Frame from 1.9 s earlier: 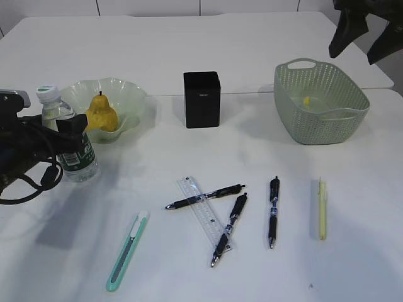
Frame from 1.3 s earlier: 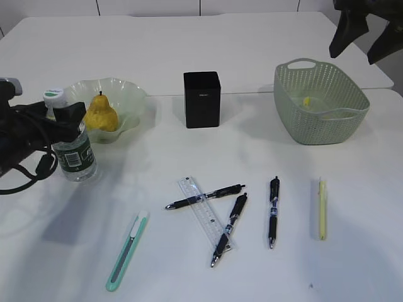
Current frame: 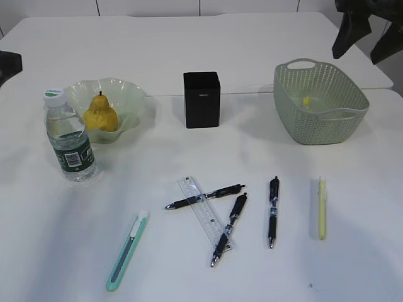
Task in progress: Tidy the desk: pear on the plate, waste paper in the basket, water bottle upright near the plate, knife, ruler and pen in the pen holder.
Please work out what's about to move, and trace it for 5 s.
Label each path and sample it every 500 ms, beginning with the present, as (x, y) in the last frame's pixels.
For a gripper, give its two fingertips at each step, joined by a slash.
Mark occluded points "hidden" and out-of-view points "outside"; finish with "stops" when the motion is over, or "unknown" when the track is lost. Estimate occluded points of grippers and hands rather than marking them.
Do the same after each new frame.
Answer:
robot's left gripper: outside/(9, 55) outside outside outside outside outside stops
robot's right gripper: (340, 56)/(374, 61) (338, 58)/(372, 64) (350, 146)/(387, 152) (364, 153)/outside (357, 158)/(397, 167) (335, 160)/(373, 169) (322, 185)/(357, 193) (316, 191)/(349, 200) (311, 193)/(344, 202) (305, 200)/(337, 208) (304, 199)/(337, 207)

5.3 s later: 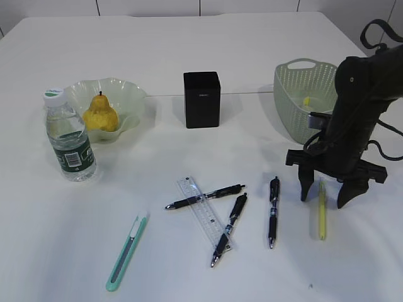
yellow pen: (322, 209) (322, 209) (322, 209) (322, 209) (323, 209) (325, 210) (332, 211) (302, 182) (268, 124) (242, 68) (231, 20)
robot's right gripper: (306, 199)/(339, 206) (311, 199)/(344, 204) (311, 197)/(344, 202) (314, 198)/(341, 202) (321, 199)/(334, 202) (324, 200)/(332, 201) (330, 202)/(339, 203) (298, 173)/(306, 173) (263, 112)/(270, 112) (243, 52)/(249, 53) (234, 6)/(240, 6)

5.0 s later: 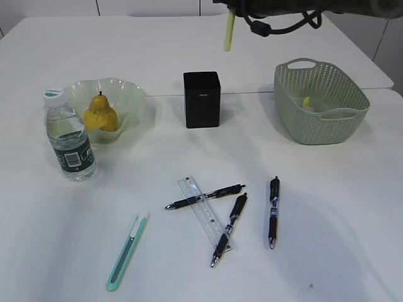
yellow pen: (231, 20) (207, 26) (207, 38) (204, 47) (203, 55) (202, 63) (200, 75) (197, 87) (196, 93) stops
robot's right gripper: (234, 6)/(240, 6) (212, 19)/(218, 18) (210, 33)/(215, 31) (207, 43)/(212, 42) (206, 51)/(211, 49) (205, 55)/(210, 53) (202, 65)/(215, 60) (208, 39)/(223, 35) (208, 16)/(227, 17) outside (139, 40)/(165, 44)

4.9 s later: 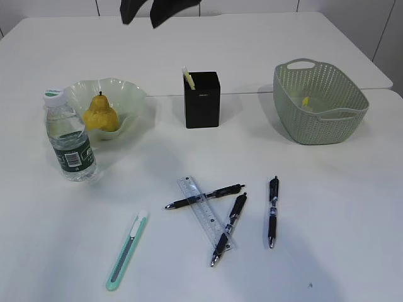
robot's right gripper: (135, 20)/(161, 24) (185, 137)/(209, 137) (155, 201)/(179, 205) (119, 207)/(142, 213) (121, 224)/(143, 230) (127, 224)/(149, 229) (114, 220)/(137, 223) (128, 221)/(150, 222) (128, 226)/(150, 227) (128, 232)/(150, 233) (126, 236)/(148, 238)

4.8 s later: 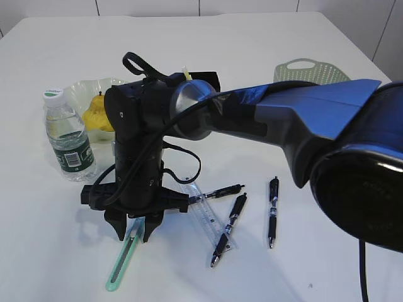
mint green utility knife: (128, 251) (128, 251) (129, 244) (133, 226) (145, 177) (157, 128) (183, 92) (203, 64) (207, 29) (208, 9) (205, 19)
robot's right gripper: (126, 234)/(148, 235) (125, 236)/(147, 238) (137, 237)/(147, 237) (121, 210)/(130, 209) (114, 170)/(123, 169) (144, 115)/(153, 113) (178, 82)/(186, 79) (204, 55)/(211, 52) (204, 18)/(212, 15) outside (211, 16)/(217, 13)

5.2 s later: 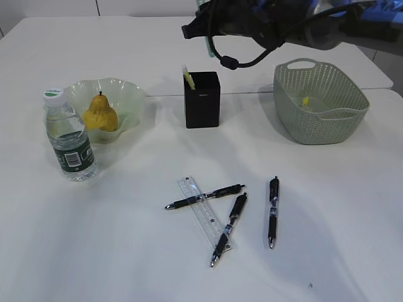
mint green utility knife: (206, 24) (192, 32) (194, 41) (197, 57) (199, 62) (202, 68) (202, 73) (200, 78) (202, 85) (205, 92) (207, 94)
robot's right gripper: (206, 19)/(212, 16) (195, 27)/(201, 24) (199, 35)/(205, 33) (199, 51)/(205, 48) (200, 54)/(206, 51) (205, 58)/(210, 56) (204, 63)/(209, 61) (200, 64)/(212, 59) (200, 66)/(218, 59) (222, 35)/(243, 30) (255, 54)/(277, 41)

